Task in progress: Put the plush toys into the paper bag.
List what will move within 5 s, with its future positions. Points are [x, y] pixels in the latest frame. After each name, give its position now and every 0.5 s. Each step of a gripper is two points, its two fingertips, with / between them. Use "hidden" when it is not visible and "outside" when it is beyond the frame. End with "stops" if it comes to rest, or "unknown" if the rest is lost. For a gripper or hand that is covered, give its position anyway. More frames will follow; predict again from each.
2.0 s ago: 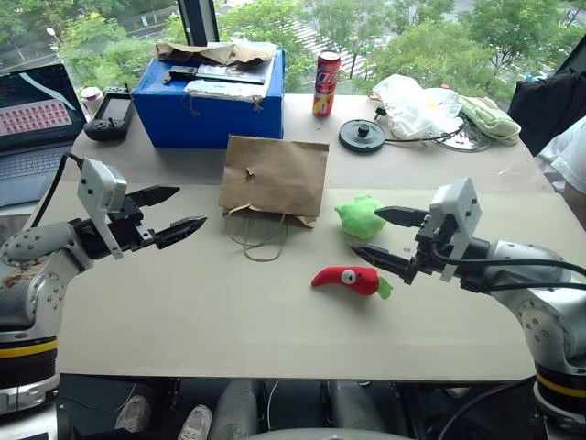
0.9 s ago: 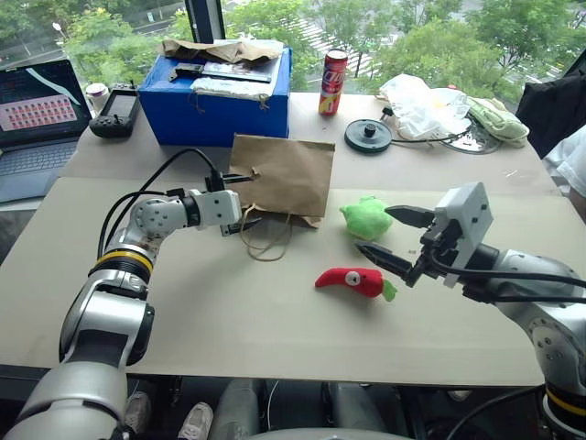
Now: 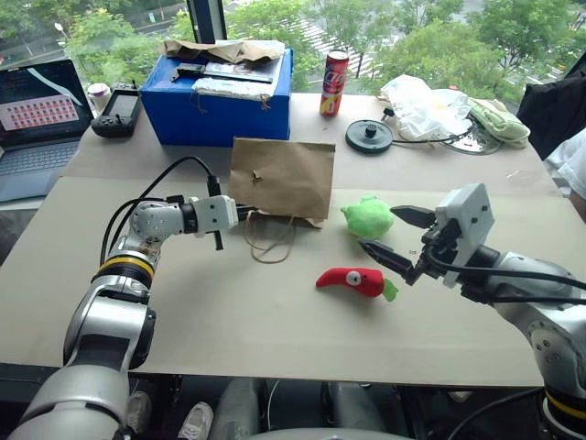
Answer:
brown paper bag: [279, 179] [280, 182] [280, 186] stops
left gripper: [256, 207]/[256, 210] [258, 196]/[258, 199] [260, 183]/[261, 187] [263, 170]/[264, 174] [258, 152]/[259, 156] [255, 147]/[256, 152] [253, 154]/[255, 159] [255, 159]/[256, 163] stops
right gripper: [389, 209]/[357, 240] [364, 210]/[341, 234] [335, 210]/[321, 224] [305, 210]/[302, 214] [299, 225]/[296, 229] [298, 229]/[295, 233] [310, 224]/[307, 228] [356, 218]/[352, 222] [360, 203]/[347, 225] [356, 208]/[355, 223] [360, 205]/[359, 216]

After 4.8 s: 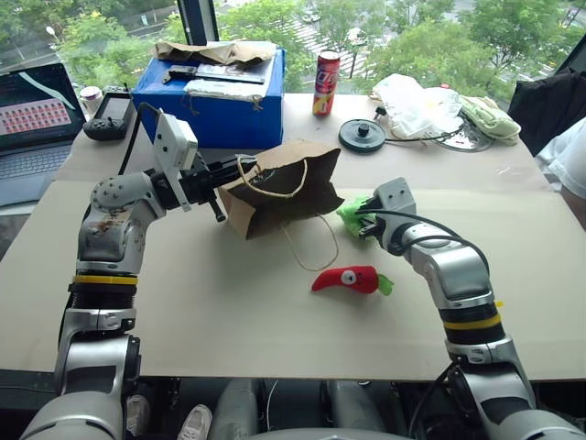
green plush toy: [362, 216] [360, 203] [321, 210] [294, 200] [290, 188] stops
red chili plush toy: [353, 280] [353, 280] [353, 280] [353, 280] [353, 280] [353, 280] [353, 280] [353, 280] [339, 251] [320, 214] [293, 206]
left gripper: [255, 159]/[256, 164] [255, 159]/[256, 164] [257, 159]/[257, 164] [260, 161]/[261, 165] [262, 162]/[263, 167] [263, 163]/[264, 168] [263, 166]/[264, 171] stops
right gripper: [358, 209]/[358, 222] [363, 199]/[361, 208] [329, 206]/[325, 214] [297, 194]/[295, 204] [294, 174]/[290, 189] [297, 162]/[288, 183] [367, 233]/[347, 264] [374, 264]/[357, 294] [356, 244]/[344, 265] [335, 216]/[330, 226] [315, 207]/[309, 220]

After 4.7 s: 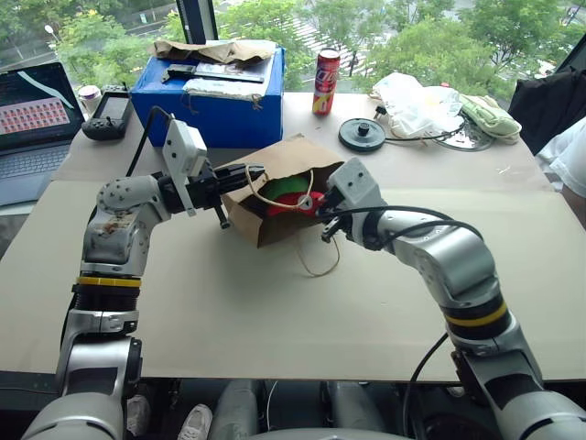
brown paper bag: [283, 190] [282, 190] [281, 190] [280, 190] [281, 186] [282, 181] [278, 178] [281, 189] [283, 198] stops
red chili plush toy: [300, 204] [288, 207] [276, 210] [270, 211] [275, 204] [279, 196] [282, 187] [280, 199] [279, 208] stops
left gripper: [264, 169]/[265, 173] [264, 168]/[265, 173] [265, 168]/[266, 173] [266, 166]/[267, 170] [267, 155]/[268, 160] [268, 145]/[269, 150] [264, 135]/[267, 141] [262, 153]/[270, 162] [256, 165]/[274, 181] [229, 188]/[250, 203] [226, 206]/[249, 227]
right gripper: [319, 206]/[315, 214] [313, 207]/[306, 223] [307, 208]/[297, 231] [302, 224]/[287, 248] [306, 219]/[296, 236] [310, 215]/[305, 224] [318, 191]/[314, 196] [307, 194]/[302, 198] [302, 191]/[289, 201] [330, 167]/[311, 188] [316, 195]/[307, 206]

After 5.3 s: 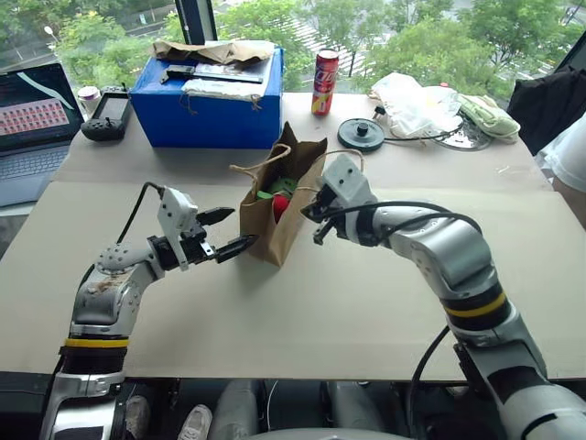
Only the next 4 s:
brown paper bag: [283, 198] [278, 198] [278, 197] [278, 195] [277, 193] [289, 207] [292, 246] [293, 258] [294, 268]
green plush toy: [285, 193] [279, 193] hidden hidden hidden hidden hidden hidden [313, 268]
red chili plush toy: [279, 208] hidden hidden hidden hidden hidden hidden hidden [277, 264]
left gripper: [235, 210]/[259, 236] [247, 212]/[274, 241] [250, 211]/[268, 231] [252, 210]/[263, 220] [255, 208]/[259, 210] [253, 215]/[256, 217] [247, 234]/[249, 244] [243, 231]/[244, 257] [231, 221]/[231, 258]
right gripper: [305, 207]/[300, 211] [278, 197]/[275, 201] [277, 197]/[274, 200] [276, 196]/[273, 200] [277, 197]/[274, 201] [351, 210]/[350, 213] [390, 219]/[390, 222] [389, 231]/[389, 234] [387, 241]/[387, 244]

